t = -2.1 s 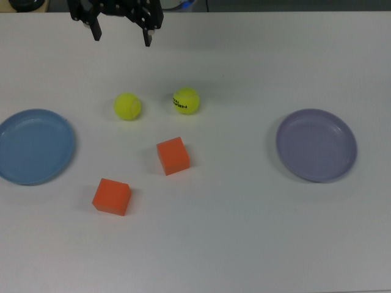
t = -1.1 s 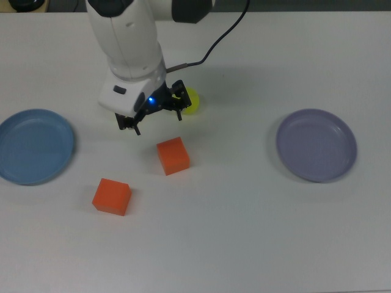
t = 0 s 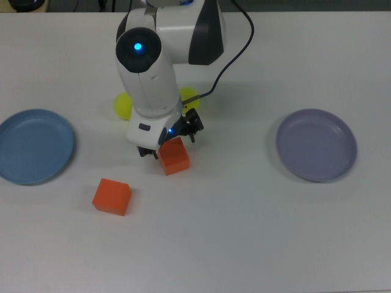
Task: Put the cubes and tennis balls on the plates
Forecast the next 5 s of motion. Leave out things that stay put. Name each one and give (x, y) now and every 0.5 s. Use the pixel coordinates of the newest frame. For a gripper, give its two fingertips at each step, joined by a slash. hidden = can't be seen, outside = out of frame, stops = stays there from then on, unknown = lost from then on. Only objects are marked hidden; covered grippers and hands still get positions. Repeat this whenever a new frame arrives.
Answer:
orange cube: (173, 156) (173, 156) (165, 152) (139, 142) (56, 123) (45, 144) (39, 147) stops
gripper: (156, 156)/(190, 140) (155, 160)/(188, 146) (162, 160)/(186, 150) (125, 142)/(150, 135) (42, 120)/(69, 119) (35, 142)/(60, 143) (28, 145)/(54, 146) (8, 141)/(49, 143) (59, 163)/(101, 160) (89, 188)/(126, 192) (93, 194)/(130, 198)

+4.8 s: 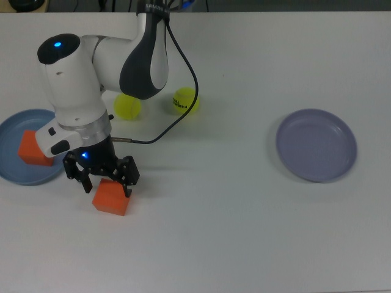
orange cube: (112, 197) (112, 197) (114, 201) (69, 150) (42, 134) (19, 130) stops
gripper: (90, 190)/(126, 195) (97, 198)/(132, 203) (101, 204)/(126, 207) (58, 158)/(87, 160) (29, 138)/(55, 143) (4, 131)/(29, 138) (5, 134)/(33, 142) (3, 116)/(42, 124) (98, 96)/(137, 91) (115, 113)/(149, 109) (106, 107)/(140, 103)

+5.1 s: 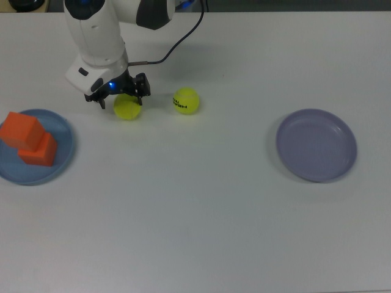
plain yellow tennis ball: (127, 106) (121, 107) (168, 101) (231, 102) (283, 123) (299, 123) (302, 125) (299, 125) stops
gripper: (105, 106)/(139, 103) (107, 105)/(132, 103) (116, 102)/(143, 98) (225, 99)/(253, 91) (268, 125)/(292, 117) (287, 127)/(308, 119) (292, 126)/(314, 118) (287, 122)/(320, 114) (204, 95)/(243, 89) (180, 85)/(215, 82) (164, 87)/(199, 85)

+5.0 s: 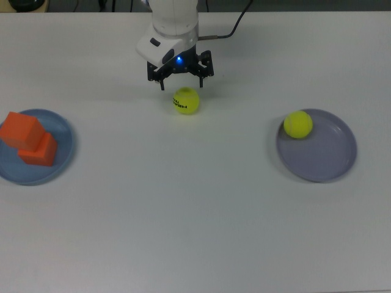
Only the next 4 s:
plain yellow tennis ball: (298, 125) (298, 125) (298, 125) (298, 125) (298, 125) (299, 124) (301, 120) (306, 116) (306, 116)
yellow tennis ball with black logo: (186, 101) (186, 101) (185, 101) (194, 105) (242, 118) (288, 132) (308, 132) (307, 153) (307, 160)
gripper: (164, 87)/(199, 85) (164, 91)/(198, 89) (167, 104)/(199, 102) (178, 110)/(203, 108) (230, 122)/(258, 116) (278, 139)/(303, 133) (294, 141)/(318, 134) (293, 141)/(327, 130) (215, 94)/(257, 94)

